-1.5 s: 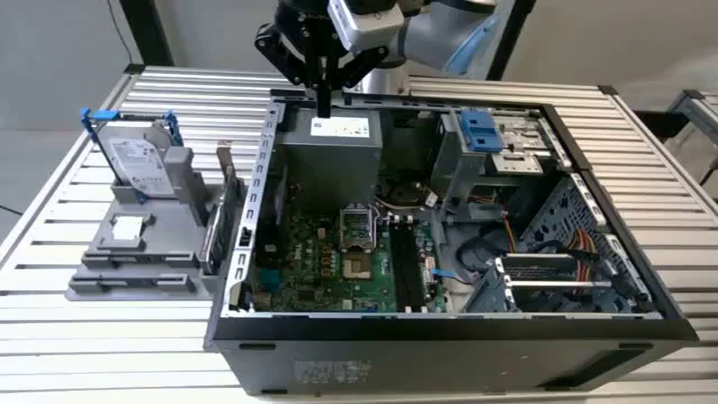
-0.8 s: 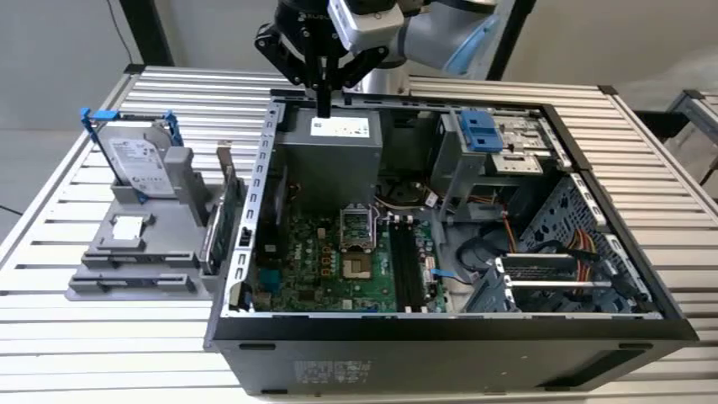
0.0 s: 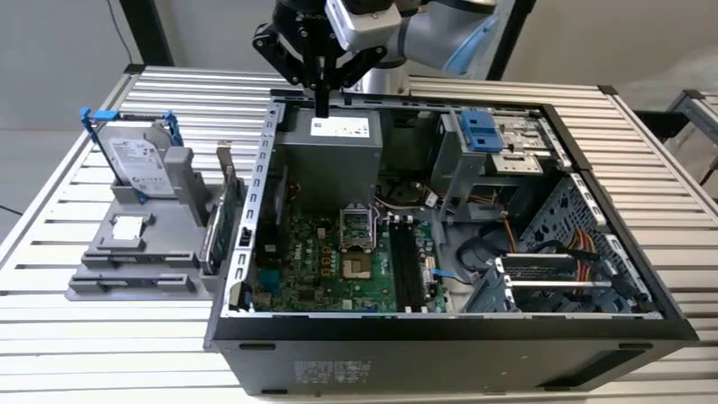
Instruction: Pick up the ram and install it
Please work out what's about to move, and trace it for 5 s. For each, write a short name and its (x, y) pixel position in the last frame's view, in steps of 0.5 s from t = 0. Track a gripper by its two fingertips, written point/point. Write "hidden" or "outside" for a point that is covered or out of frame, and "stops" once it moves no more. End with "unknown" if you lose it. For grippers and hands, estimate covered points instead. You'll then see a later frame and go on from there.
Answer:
gripper: (325, 112)/(325, 112) (320, 112)/(320, 112) (316, 112)/(316, 112) (311, 112)/(311, 112) (305, 112)/(305, 112) (300, 111)/(300, 111) (295, 111)/(295, 111) (290, 111)/(290, 111) (284, 111)/(284, 111) (279, 111)/(279, 111) (276, 111)/(276, 111)

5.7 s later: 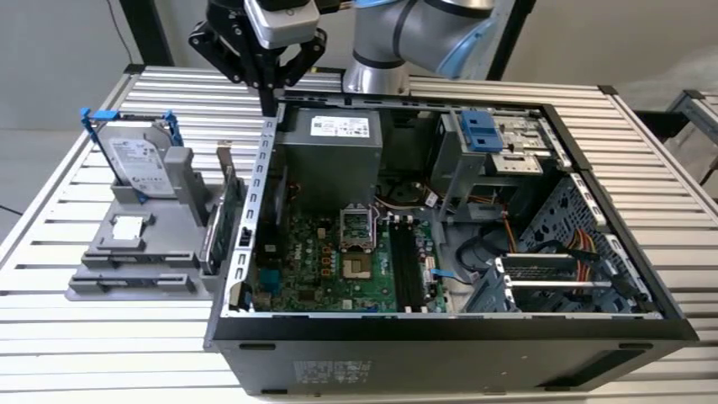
gripper: (273, 111)/(273, 111) (269, 111)/(269, 111) (265, 111)/(265, 111) (261, 110)/(261, 110) (257, 110)/(257, 110) (252, 110)/(252, 110) (247, 110)/(247, 110) (239, 110)/(239, 110) (228, 110)/(228, 110) (215, 109)/(215, 109) (201, 109)/(201, 109)

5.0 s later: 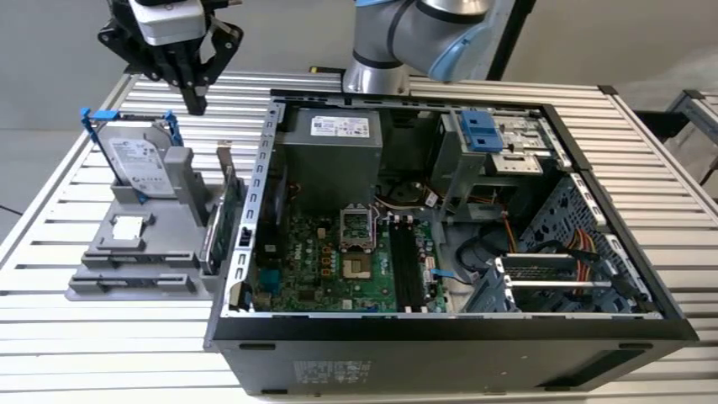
gripper: (201, 109)/(201, 109) (188, 108)/(188, 108) (174, 108)/(174, 108) (161, 108)/(161, 108) (147, 107)/(147, 107) (134, 107)/(134, 107) (125, 107)/(125, 107) (123, 106)/(123, 106) (122, 107)/(122, 107) (119, 110)/(119, 110) (114, 115)/(114, 115)

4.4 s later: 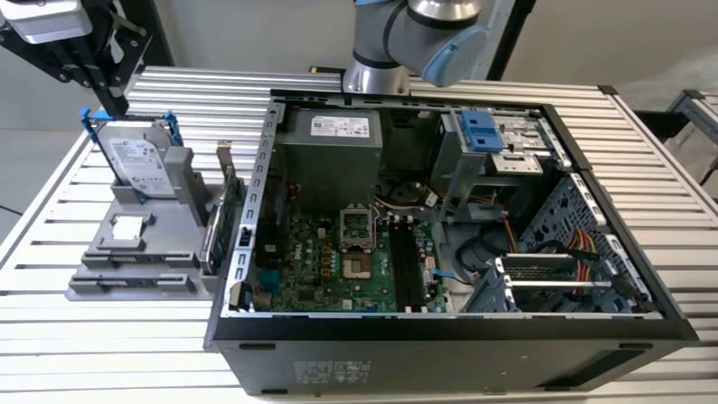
gripper: (120, 109)/(120, 109) (115, 114)/(115, 114) (110, 118)/(110, 118) (105, 124)/(105, 124) (100, 132)/(100, 132) (95, 139)/(95, 139) (90, 145)/(90, 145) (85, 150)/(85, 150) (82, 154)/(82, 154) stops

